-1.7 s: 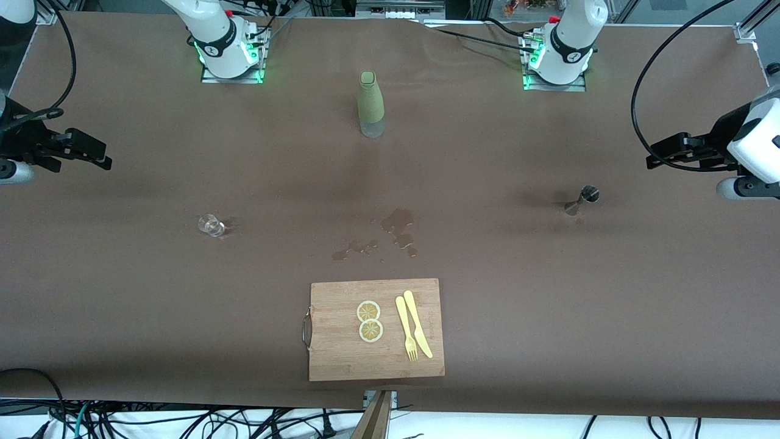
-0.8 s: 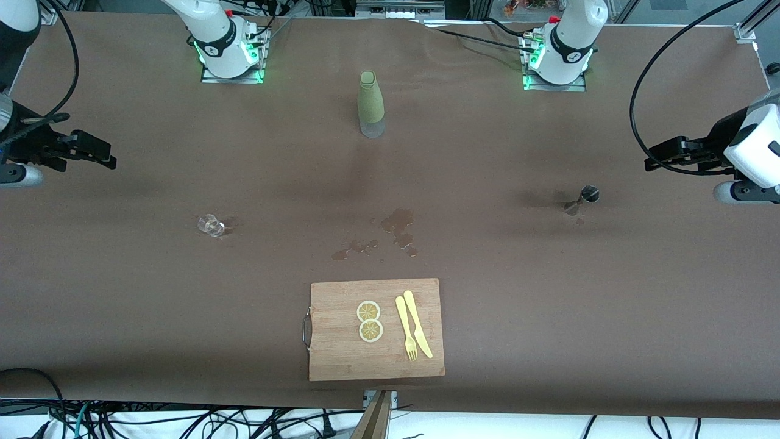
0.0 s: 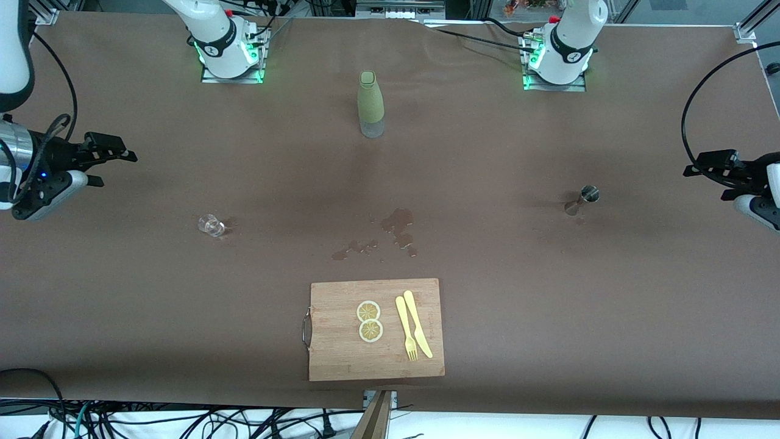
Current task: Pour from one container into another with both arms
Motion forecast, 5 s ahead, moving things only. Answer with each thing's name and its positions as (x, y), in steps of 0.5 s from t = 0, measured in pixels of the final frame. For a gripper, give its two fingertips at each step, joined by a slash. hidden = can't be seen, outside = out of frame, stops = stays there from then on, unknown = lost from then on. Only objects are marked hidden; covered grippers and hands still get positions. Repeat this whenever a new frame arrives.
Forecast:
small clear glass cup: (212, 226) (212, 226) (212, 226) (212, 226) (212, 226) (211, 225) (209, 223) (217, 226) (240, 231) (288, 236) (332, 242)
robot's left gripper: (687, 172)/(722, 193) (681, 172)/(693, 202) (645, 181)/(642, 215) (617, 186)/(614, 219) (598, 187)/(597, 218) (589, 187)/(588, 217) (582, 186)/(580, 216) (580, 186)/(578, 215) (575, 193)/(574, 206) (573, 197)/(573, 203) (562, 206)/(562, 213)
robot's right gripper: (102, 182)/(133, 158) (116, 200)/(125, 164) (152, 220)/(149, 184) (182, 233)/(180, 201) (199, 241)/(199, 210) (222, 240)/(221, 210) (228, 229)/(227, 216) (231, 226)/(231, 222) (262, 234)/(262, 229) (312, 231)/(311, 226) (357, 245)/(356, 240)

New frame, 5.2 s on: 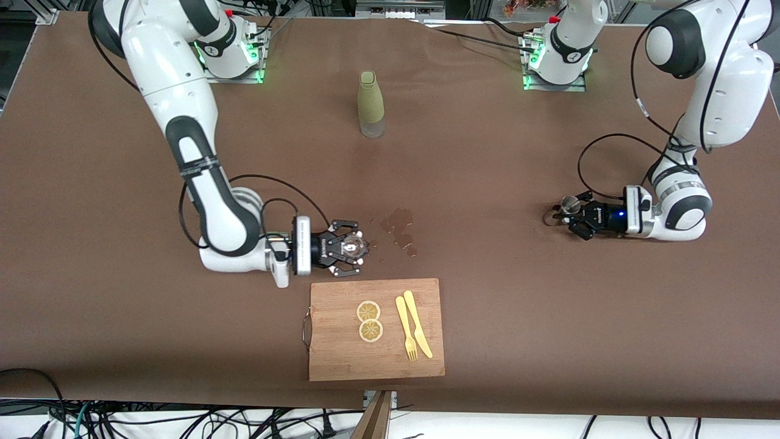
small clear glass cup: (352, 246) (390, 237) (417, 229) (421, 228) (425, 227) (425, 227) (425, 228) (422, 228) (417, 227) (411, 227) (355, 233)
metal jigger: (562, 211) (509, 223) (465, 232) (444, 234) (437, 234) (435, 234) (433, 234) (434, 235) (437, 237) (440, 238) (485, 234)
robot's left gripper: (553, 209)/(553, 216) (501, 224)/(501, 232) (455, 229)/(454, 236) (433, 231)/(433, 238) (428, 228)/(428, 236) (426, 228)/(426, 235) (423, 227)/(422, 234) (422, 228)/(422, 236) (421, 228)/(421, 235) (427, 232)/(426, 240) (470, 240)/(470, 248)
robot's right gripper: (376, 250)/(376, 245) (412, 245)/(412, 240) (433, 237)/(434, 232) (427, 239)/(428, 234) (425, 237)/(425, 232) (420, 238)/(420, 234) (417, 240)/(416, 235) (416, 239)/(415, 235) (417, 239)/(417, 234) (417, 239)/(418, 234) (377, 242)/(377, 237)

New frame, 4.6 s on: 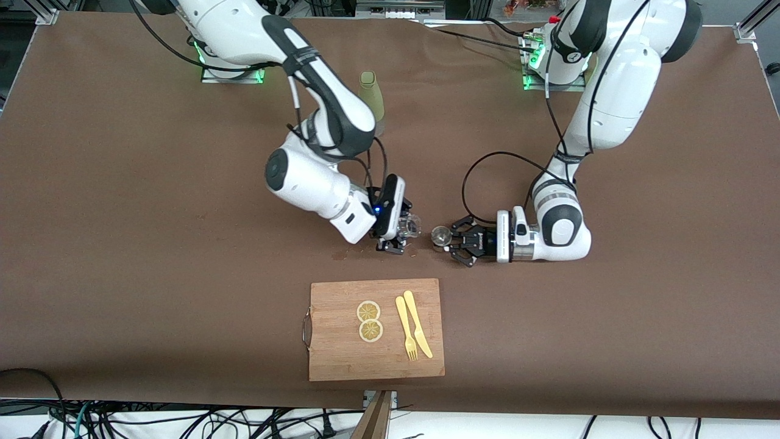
small clear glass cup: (409, 227) (333, 235) (259, 242) (222, 228) (218, 225) stops
metal jigger: (441, 239) (503, 231) (562, 224) (584, 211) stops
robot's left gripper: (434, 237)/(434, 244) (493, 238)/(492, 246) (554, 220)/(553, 227) (577, 208)/(577, 215) (579, 206)/(579, 213) (576, 205)/(576, 212) (586, 207)/(586, 229) (615, 211)/(613, 243) (637, 211)/(641, 237) (621, 202)/(640, 219) (636, 186)/(673, 208)
robot's right gripper: (413, 238)/(414, 233) (355, 245)/(355, 239) (280, 246)/(280, 240) (243, 232)/(243, 228) (238, 231)/(238, 226) (232, 235)/(233, 220) (216, 238)/(218, 207) (182, 232)/(185, 201) (151, 230)/(154, 197) (126, 212)/(134, 183) (97, 182)/(118, 160)

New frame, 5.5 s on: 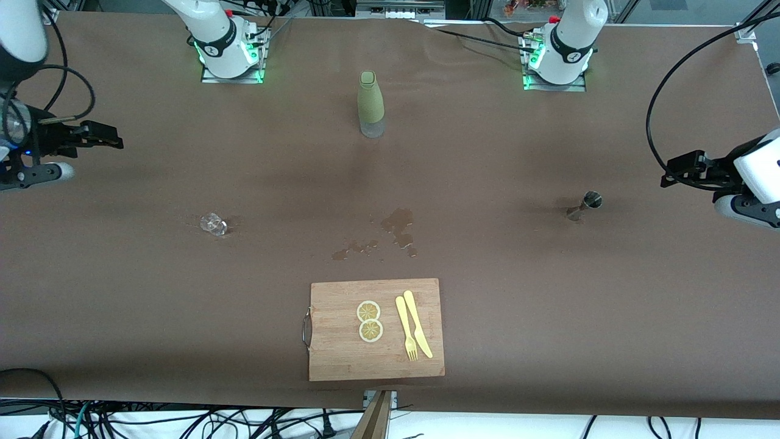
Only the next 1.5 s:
robot's left gripper: (664, 182)/(712, 196) (651, 174)/(700, 178) (659, 154)/(709, 155) (648, 152)/(697, 152)
robot's right gripper: (76, 153)/(118, 145) (75, 158)/(120, 161) stops

